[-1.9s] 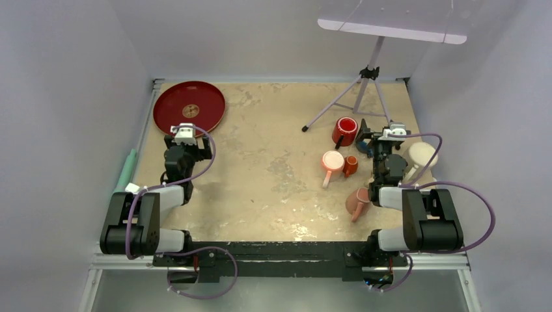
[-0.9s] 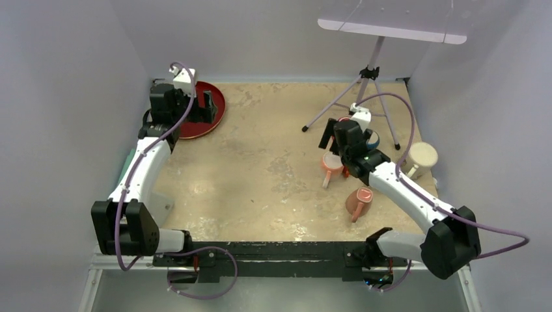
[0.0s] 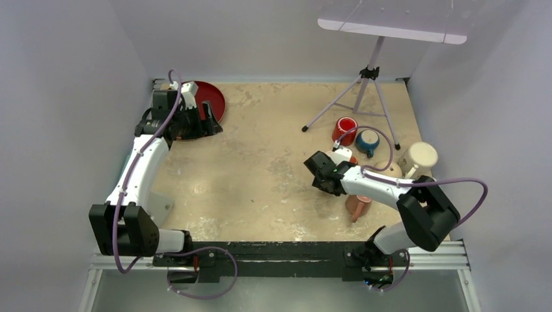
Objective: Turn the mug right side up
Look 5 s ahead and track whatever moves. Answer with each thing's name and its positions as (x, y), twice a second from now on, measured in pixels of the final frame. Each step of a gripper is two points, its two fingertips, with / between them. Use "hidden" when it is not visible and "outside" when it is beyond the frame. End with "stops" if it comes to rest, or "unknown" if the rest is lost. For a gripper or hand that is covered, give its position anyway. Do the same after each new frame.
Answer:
pale pink mug: hidden hidden (279, 104) (275, 102) (270, 99) (236, 104) (202, 114) (197, 120) (198, 118) (201, 120) hidden
robot's left gripper: (203, 132)/(221, 129) (207, 132)/(225, 132) (232, 119)/(244, 117) (254, 108)/(260, 102) (265, 97)/(265, 97) (242, 104)/(242, 104) (200, 120)/(200, 120) (203, 121)/(204, 122) (198, 107)/(209, 115) (210, 128)/(210, 128) (197, 130)/(197, 130)
robot's right gripper: (321, 182)/(333, 187) (324, 179)/(326, 179) (285, 134)/(287, 134) (272, 124)/(273, 124) (266, 119)/(268, 119) (258, 119)/(270, 122) (264, 124)/(279, 124) (266, 123)/(282, 123) (267, 124)/(283, 123) (270, 124)/(286, 123) (272, 124)/(289, 123)

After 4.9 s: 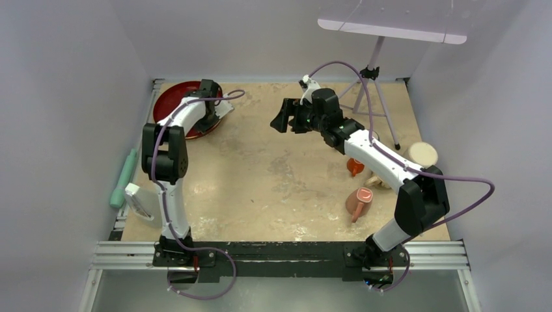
red mug: hidden hidden hidden hidden hidden hidden hidden (293, 140) (281, 116) (272, 108) (227, 114)
robot's left gripper: (197, 131)/(197, 131) (199, 115)/(199, 115) (189, 105)/(190, 107) (193, 112)/(200, 121) (201, 114)/(213, 123) (204, 119)/(215, 127) (211, 123)/(224, 129) (247, 141)/(257, 136) (261, 122)/(265, 113) (272, 111)/(272, 111) (239, 114)/(241, 114)
robot's right gripper: (272, 124)/(289, 123) (274, 127)/(292, 126) (278, 128)/(296, 127) (322, 128)/(342, 134) (337, 135)/(353, 143) (343, 140)/(345, 141) (335, 146)/(337, 147) (296, 152)/(297, 152) (280, 126)/(282, 127) (275, 123)/(276, 124) (269, 122)/(279, 125)

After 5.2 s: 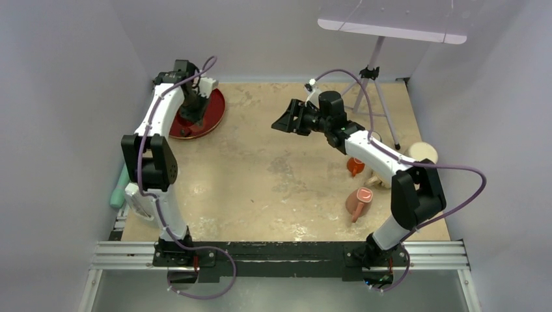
red mug: (188, 120) hidden hidden hidden (165, 102) hidden (164, 95) hidden hidden hidden hidden
blue mug: (367, 141) (367, 141) hidden hidden hidden (367, 141) (367, 141) (367, 141) (368, 143) (364, 142) (349, 141)
robot's left gripper: (199, 125)/(201, 126) (177, 113)/(179, 114) (172, 117)/(174, 118) (166, 106)/(176, 112) (182, 105)/(182, 105) (169, 119)/(169, 119) (169, 113)/(169, 113) (170, 117)/(177, 125) (182, 134)/(191, 140) stops
robot's right gripper: (272, 126)/(284, 128) (274, 125)/(286, 126) (272, 123)/(284, 125) (271, 119)/(283, 121) (272, 120)/(284, 120) (273, 117)/(287, 117) (275, 115)/(289, 115) (311, 123)/(328, 127) (359, 131)/(377, 142) (368, 132)/(385, 143) (334, 137)/(350, 145)

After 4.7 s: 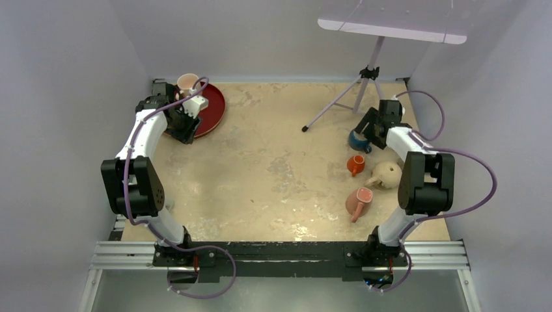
blue mug: (360, 140) (338, 142) (326, 141) (329, 137) (329, 134) (327, 133) (283, 118) (257, 91) (243, 87) (207, 100) (172, 123)
robot's left gripper: (183, 136)/(192, 142) (183, 136)/(192, 142) (186, 138)/(194, 143) (186, 136)/(195, 142) (186, 136)/(195, 141) (186, 136)/(197, 142) (212, 124)/(223, 126) (244, 106)/(248, 103) (248, 91)/(249, 90) (231, 95)/(233, 95) (178, 129)/(180, 130)
robot's right gripper: (357, 132)/(372, 142) (319, 144)/(335, 150) (324, 150)/(333, 152) (330, 151)/(337, 152) (327, 145)/(335, 146) (328, 144)/(331, 144) (289, 135)/(291, 135) (257, 106)/(259, 106) (249, 105)/(250, 105) (243, 114)/(252, 115) (251, 120)/(265, 118)

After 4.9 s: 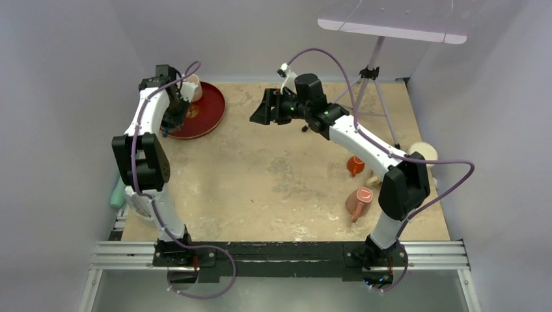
small orange mug: (354, 165) (354, 165) (354, 165) (354, 165) (347, 165) (335, 167) (327, 167) (324, 167) (322, 163) (308, 144) (281, 103)
robot's left gripper: (179, 128)/(180, 128) (177, 127)/(178, 128) (175, 125)/(183, 130) (168, 106)/(184, 113) (179, 114)/(195, 122) (180, 115)/(196, 124) (182, 117)/(197, 125) (181, 119)/(197, 127) (181, 119)/(197, 127) (182, 121)/(200, 131) (218, 97)/(229, 101)
robot's right gripper: (251, 119)/(264, 118) (252, 121)/(266, 119) (261, 123)/(277, 121) (338, 140)/(358, 150) (345, 147)/(364, 159) (319, 151)/(339, 158) (318, 166)/(338, 171) (308, 166)/(325, 168) (316, 169)/(328, 170) (318, 166)/(319, 166) (275, 104)/(276, 104)

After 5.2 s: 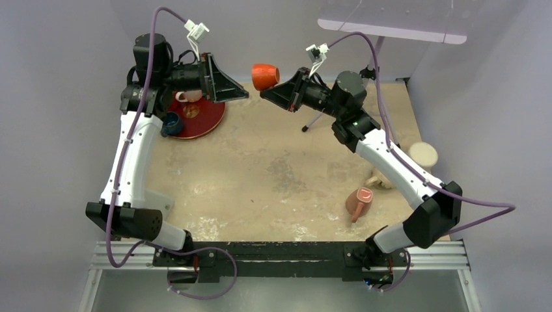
small orange mug: (265, 76) (260, 78) (238, 82) hidden hidden hidden hidden hidden hidden hidden hidden
robot's left gripper: (243, 87)/(247, 91) (258, 82)/(259, 82) (250, 82)/(251, 82) (206, 115)/(207, 115) (208, 118)/(208, 119) (206, 115)/(213, 121) (204, 105)/(205, 106) (204, 132)/(204, 132) (205, 122)/(205, 122) (206, 108)/(206, 108) (203, 103)/(212, 112)
robot's right gripper: (263, 92)/(263, 92) (256, 95)/(256, 95) (250, 100)/(259, 98) (273, 128)/(288, 129) (277, 134)/(292, 134) (278, 135)/(293, 134) (279, 132)/(294, 131) (281, 132)/(296, 131) (283, 133)/(298, 132) (294, 132)/(311, 133) (364, 139)/(385, 154)

